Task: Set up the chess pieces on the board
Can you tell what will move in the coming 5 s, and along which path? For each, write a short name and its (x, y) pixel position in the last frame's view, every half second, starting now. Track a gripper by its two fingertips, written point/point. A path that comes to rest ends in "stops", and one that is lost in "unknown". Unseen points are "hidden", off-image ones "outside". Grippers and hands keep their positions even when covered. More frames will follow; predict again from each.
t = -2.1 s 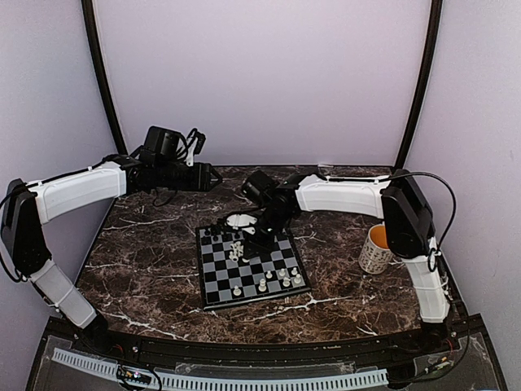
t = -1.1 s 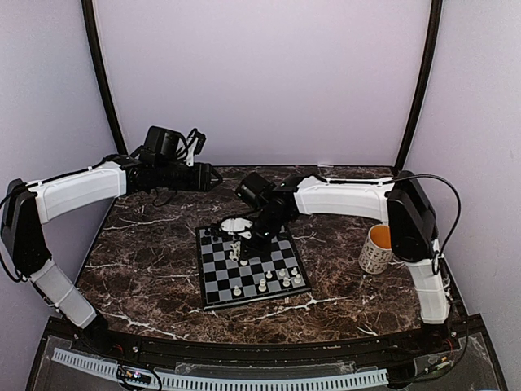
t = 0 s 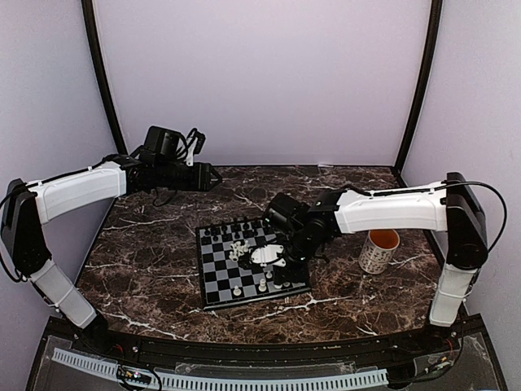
robot's left gripper: (207, 180)/(221, 179) (207, 180)/(221, 179) (207, 180)/(221, 179) (207, 180)/(221, 179) (232, 200)/(243, 204) (226, 236)/(236, 241) (228, 238)/(238, 243) (234, 239)/(242, 242) (238, 238)/(244, 240) (236, 241)/(242, 244) (237, 243)/(240, 245)
robot's right gripper: (276, 283)/(276, 280) (273, 284)/(273, 281) (272, 285)/(271, 279) (277, 285)/(277, 274) (318, 227)/(321, 217) (322, 227)/(326, 218) (321, 229)/(325, 219) (321, 232)/(324, 222) (320, 233)/(324, 224) (320, 234)/(323, 225) (318, 237)/(321, 228)

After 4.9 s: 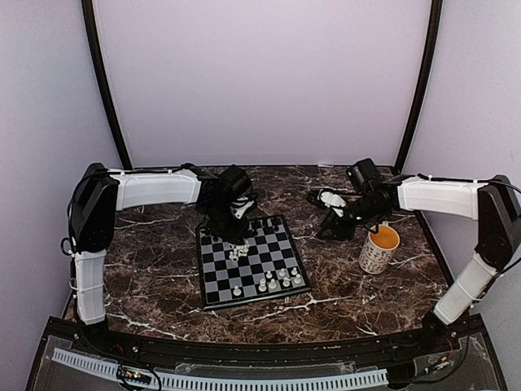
white chess rook: (238, 245) (228, 245) (216, 274) (214, 292) stops
robot's left gripper: (238, 242)/(241, 244) (228, 240)/(231, 242) (213, 269)/(216, 271) (214, 289)/(217, 292) (213, 291)/(216, 293) (210, 290)/(217, 295) (214, 257)/(225, 265) (223, 240)/(233, 245) (225, 242)/(235, 247) (226, 244)/(234, 249) (228, 246)/(233, 248)

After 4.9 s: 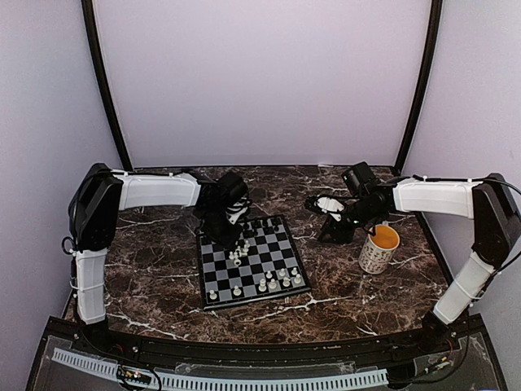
white chess knight: hidden (233, 228) (233, 214) (237, 213) (239, 214) (237, 215) (242, 216) (224, 246) (217, 283) hidden hidden
robot's left gripper: (228, 246)/(233, 249) (225, 232)/(230, 235) (228, 219)/(232, 222) (233, 216)/(237, 219) (234, 217)/(238, 220) (234, 217)/(238, 220) (221, 201)/(232, 211) (180, 147)/(198, 150) (156, 152)/(175, 153) stops
robot's right gripper: (319, 240)/(323, 230) (313, 232)/(316, 223) (256, 199)/(261, 193) (242, 209)/(247, 210) (239, 210)/(242, 212) (240, 214)/(240, 214) (244, 210)/(245, 210) (227, 245)/(227, 243) (217, 290)/(216, 288) (222, 291)/(222, 289) (226, 294)/(225, 291)

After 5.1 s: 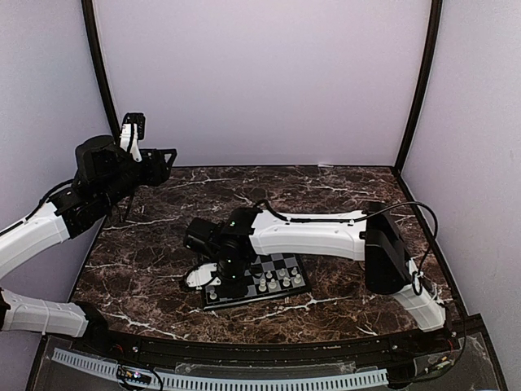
white chess pawn: hidden hidden (231, 256) (231, 256) (231, 256) (231, 256) (230, 255) (215, 253) (209, 275) (212, 287) (212, 287)
white chess queen: hidden hidden (237, 260) (237, 260) (237, 260) (237, 260) (237, 260) (234, 260) (228, 259) (221, 257) hidden
robot's left gripper: (156, 151)/(175, 152) (156, 151)/(175, 152) (178, 167)/(196, 170) (207, 224)/(217, 226) (229, 246)/(235, 250) (229, 250)/(235, 254) (230, 252)/(232, 254) (214, 250)/(216, 251) (209, 272)/(211, 273) (211, 283)/(213, 285) (210, 282)/(212, 283)
robot's right gripper: (226, 295)/(225, 290) (227, 298)/(225, 288) (251, 250)/(251, 237) (295, 227)/(297, 218) (292, 227)/(295, 217) (292, 228)/(295, 219) (292, 229)/(295, 219) (289, 228)/(292, 218) (284, 233)/(286, 224) stops

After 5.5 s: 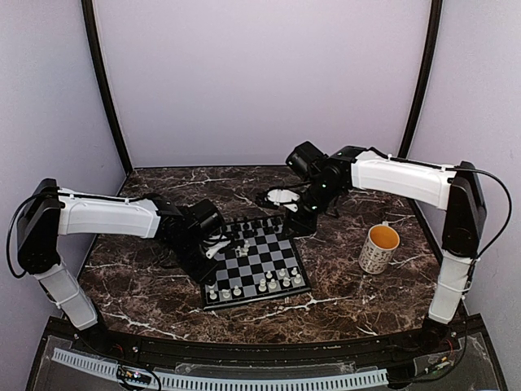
white chess queen: hidden hidden (206, 246) (207, 248) (204, 252) hidden hidden (230, 219) (241, 224) (245, 226) (246, 227)
robot's left gripper: (211, 281)/(213, 283) (208, 273)/(217, 280) (195, 219)/(206, 225) (197, 242)/(208, 249) (202, 247)/(209, 252) (202, 253)/(210, 258) (202, 255)/(207, 259) (220, 228)/(224, 231) (239, 231)/(242, 235) stops
robot's right gripper: (283, 238)/(285, 228) (283, 239)/(285, 229) (284, 238)/(286, 228) (285, 239)/(287, 229) (285, 238)/(287, 228) (285, 238)/(287, 228) (285, 237)/(287, 227) (276, 214)/(279, 205) (249, 217)/(252, 214) (244, 223)/(245, 223) (244, 225)/(244, 225)

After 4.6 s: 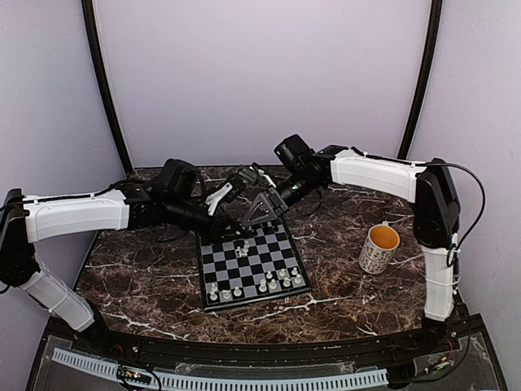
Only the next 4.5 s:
white chess queen: (245, 226) (248, 230) (253, 246) (250, 281) (251, 289) stops
robot's left gripper: (242, 231)/(245, 235) (241, 229)/(246, 236) (210, 201)/(219, 209) (198, 194)/(209, 200) (197, 195)/(209, 201) (197, 195)/(209, 202) (198, 196)/(210, 203) (207, 210)/(217, 216) (228, 236)/(233, 239) (238, 246)/(247, 249)
robot's right gripper: (243, 225)/(244, 225) (244, 226)/(244, 226) (253, 241)/(254, 239) (248, 278)/(248, 275) (248, 288)/(248, 285) (246, 290)/(245, 286) (248, 293)/(248, 284) (251, 282)/(250, 267) (282, 239)/(283, 225) (280, 239)/(282, 225)

